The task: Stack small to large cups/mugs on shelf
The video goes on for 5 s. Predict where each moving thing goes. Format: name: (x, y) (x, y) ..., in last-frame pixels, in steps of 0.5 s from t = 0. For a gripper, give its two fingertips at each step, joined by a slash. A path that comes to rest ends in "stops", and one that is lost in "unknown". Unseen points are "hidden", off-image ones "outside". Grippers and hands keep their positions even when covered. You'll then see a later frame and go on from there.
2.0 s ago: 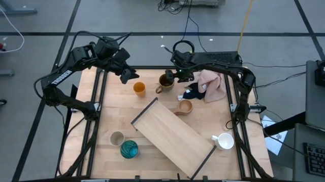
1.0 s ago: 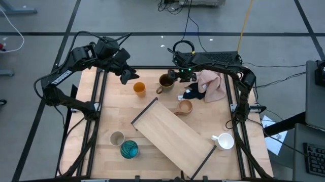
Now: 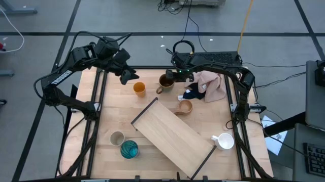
olive-brown ceramic mug: (166, 83) (166, 85) (165, 84) (167, 80) (179, 81) (190, 93) (196, 109) (202, 125) (205, 134) (208, 139) (207, 139)
robot's left gripper: (135, 73)/(139, 77) (136, 74)/(139, 79) (136, 74)/(139, 79) (136, 74)/(139, 79) (136, 74)/(139, 79) (136, 74)/(139, 79) (136, 75)/(139, 79) (136, 76)/(139, 80) (136, 76)/(139, 80) (136, 78)/(139, 82) (137, 79)/(139, 84)
robot's right gripper: (172, 81)/(174, 82) (173, 82)/(173, 82) (171, 80)/(172, 80) (174, 75)/(174, 75) (192, 76)/(192, 76) (200, 89)/(200, 89) (203, 108)/(203, 108) (207, 121)/(207, 120) (207, 124)/(207, 124) (207, 129)/(207, 129) (204, 127)/(204, 127)

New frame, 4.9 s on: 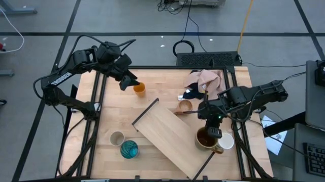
robot's right gripper: (205, 128)/(205, 127) (202, 126)/(202, 126) (204, 128)/(204, 128) (204, 129)/(204, 129) (204, 130)/(204, 130) (204, 134)/(204, 133) (204, 133)/(204, 133) (204, 136)/(204, 132) (203, 136)/(203, 132) (203, 136)/(203, 132) (202, 134)/(202, 133)

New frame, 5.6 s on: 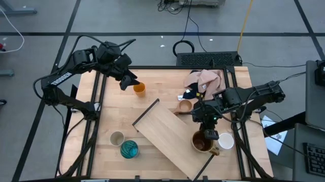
robot's left gripper: (137, 78)/(139, 83) (137, 78)/(139, 83) (137, 78)/(139, 83) (137, 79)/(139, 84) (130, 93)/(133, 98) (125, 111)/(130, 116) (127, 131)/(133, 137) (128, 135)/(134, 141) (130, 131)/(133, 139) (136, 118)/(140, 126) (149, 107)/(153, 114)
robot's right gripper: (201, 132)/(200, 131) (200, 134)/(200, 130) (200, 127)/(200, 124) (195, 115)/(195, 112) (191, 98)/(192, 95) (192, 94)/(193, 91) (193, 95)/(193, 92) (193, 96)/(193, 93) (193, 96)/(193, 93) (204, 100)/(205, 97) (213, 103)/(215, 100)

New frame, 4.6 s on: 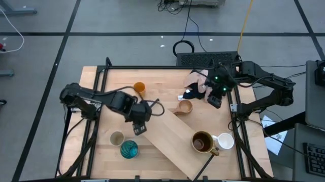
white mug: (224, 142) (224, 142) (224, 142) (224, 142) (224, 142) (224, 142) (224, 142) (224, 141) (222, 138) (221, 125) (217, 110)
robot's left gripper: (138, 116)/(142, 124) (151, 108)/(155, 114) (161, 98)/(164, 105) (161, 93)/(164, 100) stops
robot's right gripper: (207, 101)/(209, 98) (215, 105)/(217, 102) (226, 115)/(227, 113) (229, 126)/(230, 123) (228, 136)/(230, 131) (228, 138)/(230, 134) (228, 138)/(229, 134) (228, 135)/(228, 135) (228, 132)/(228, 132) (233, 116)/(233, 116) (224, 105)/(224, 105)

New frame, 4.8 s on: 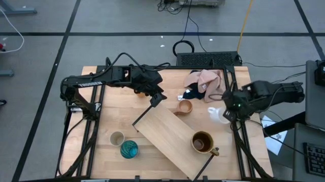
white mug: (220, 115) (210, 108) (198, 113) (190, 116) (185, 120) (181, 123) (179, 123) (176, 124) (176, 125) (176, 122) (176, 119)
robot's left gripper: (163, 91)/(166, 98) (166, 92)/(169, 98) (171, 90)/(172, 96) (172, 100)/(171, 104) (170, 101)/(170, 106) (170, 104)/(169, 108) (167, 110)/(167, 114) stops
robot's right gripper: (227, 110)/(227, 110) (218, 100)/(218, 100) (203, 109)/(203, 109) (194, 111)/(194, 111) (190, 117)/(190, 117) (187, 119)/(187, 119) (184, 118)/(184, 118) (182, 120)/(182, 120) stops

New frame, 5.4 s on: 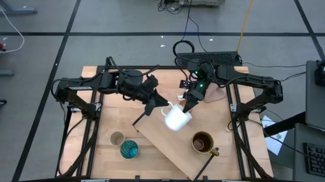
white mug: (177, 117) (175, 117) (172, 113) (173, 104) (172, 102) (175, 110) (178, 115) (181, 120) (184, 125) (184, 127) (184, 128)
robot's left gripper: (168, 105)/(168, 106) (168, 106)/(168, 106) (168, 101)/(168, 101) (164, 90)/(164, 90) (160, 91)/(160, 91) (165, 100)/(165, 100) (170, 108)/(170, 108) (173, 112)/(174, 112) (175, 115)/(176, 115) stops
robot's right gripper: (183, 112)/(183, 112) (185, 108)/(184, 108) (188, 102)/(188, 102) (195, 90)/(194, 90) (201, 87)/(200, 87) (201, 85)/(199, 85) (197, 80)/(196, 80) stops

